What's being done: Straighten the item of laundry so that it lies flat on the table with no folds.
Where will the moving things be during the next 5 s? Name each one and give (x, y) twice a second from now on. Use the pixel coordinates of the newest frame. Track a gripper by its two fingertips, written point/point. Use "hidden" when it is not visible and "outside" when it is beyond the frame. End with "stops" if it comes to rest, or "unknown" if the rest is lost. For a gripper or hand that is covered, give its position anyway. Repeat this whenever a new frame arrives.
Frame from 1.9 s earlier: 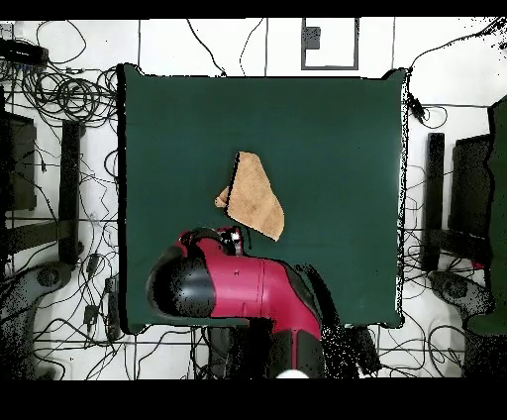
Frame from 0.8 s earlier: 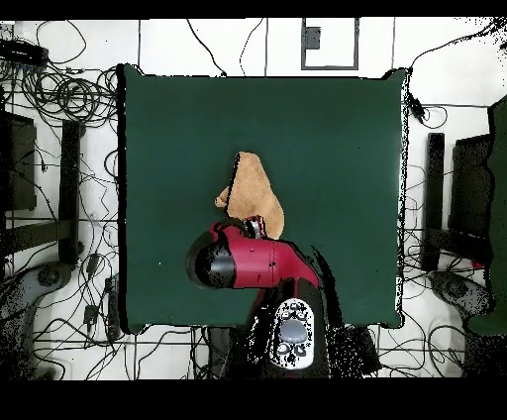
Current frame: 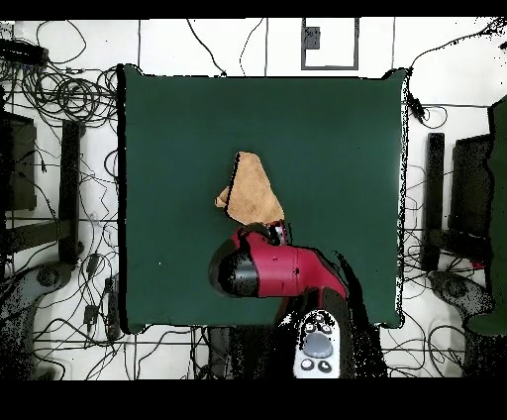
gripper: (266, 226)/(282, 223) (269, 223)/(285, 220) (246, 214)/(261, 209) (227, 204)/(242, 198) (225, 197)/(240, 191) (224, 193)/(240, 187) (221, 197)/(236, 191) (217, 209)/(231, 203) (220, 217)/(233, 211) (220, 216)/(233, 209) (222, 210)/(235, 203)

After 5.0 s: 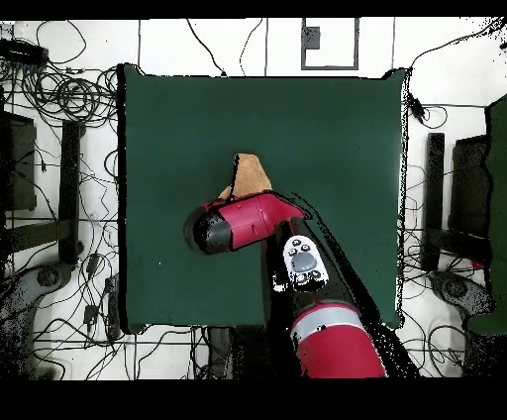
gripper: (222, 211)/(235, 204) (216, 202)/(230, 194) (212, 198)/(226, 191) (212, 199)/(225, 192) (215, 206)/(228, 198) (216, 213)/(228, 205) (214, 213)/(226, 205) (214, 211)/(227, 203) (214, 210)/(226, 202) (220, 206)/(220, 206) (220, 206)/(220, 206)

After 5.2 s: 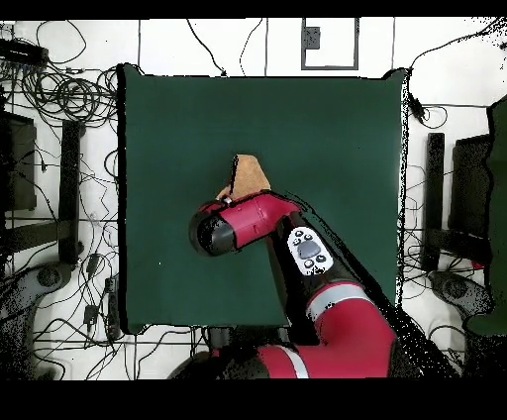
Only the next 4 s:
tan towel: (252, 198) (257, 193) (280, 183) (285, 181) (285, 180) (278, 179) (270, 178) (266, 178) (265, 178)
gripper: (219, 206)/(219, 206) (227, 203)/(227, 203) (249, 198)/(249, 198) (263, 197)/(263, 197) (254, 196)/(254, 196) (244, 185)/(244, 185) (209, 172)/(209, 172) (206, 173)/(206, 173) (228, 161)/(228, 161)

